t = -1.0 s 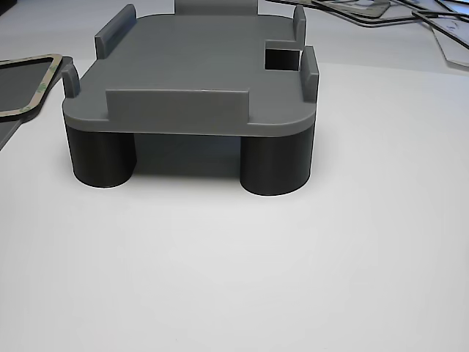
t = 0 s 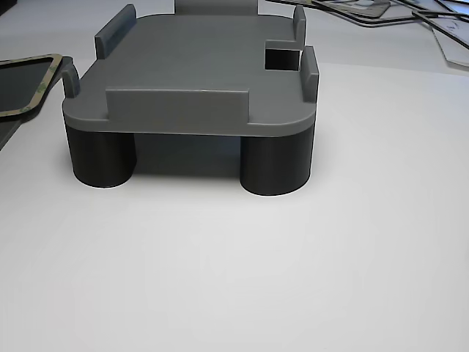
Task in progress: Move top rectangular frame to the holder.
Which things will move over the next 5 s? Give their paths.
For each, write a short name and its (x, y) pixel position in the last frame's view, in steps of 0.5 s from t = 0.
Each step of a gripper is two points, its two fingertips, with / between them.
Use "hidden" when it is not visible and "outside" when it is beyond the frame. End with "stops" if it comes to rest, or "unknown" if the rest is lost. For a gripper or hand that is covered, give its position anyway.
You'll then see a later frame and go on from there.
black rectangular frame with tan adhesive: (15, 87) (15, 87) (15, 87) (15, 87) (15, 87) (15, 87) hidden hidden hidden (125, 2) (169, 9)

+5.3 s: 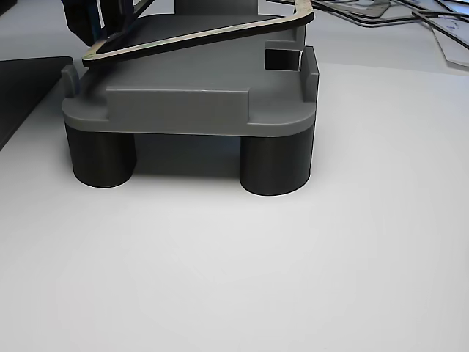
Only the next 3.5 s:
black rectangular frame with tan adhesive: (203, 14) (200, 24) (198, 37) (197, 49) (198, 57) stops
black robot gripper: (92, 46)/(112, 40) (88, 55)/(108, 49) (66, 58)/(106, 52) (44, 59)/(104, 54) outside outside outside outside

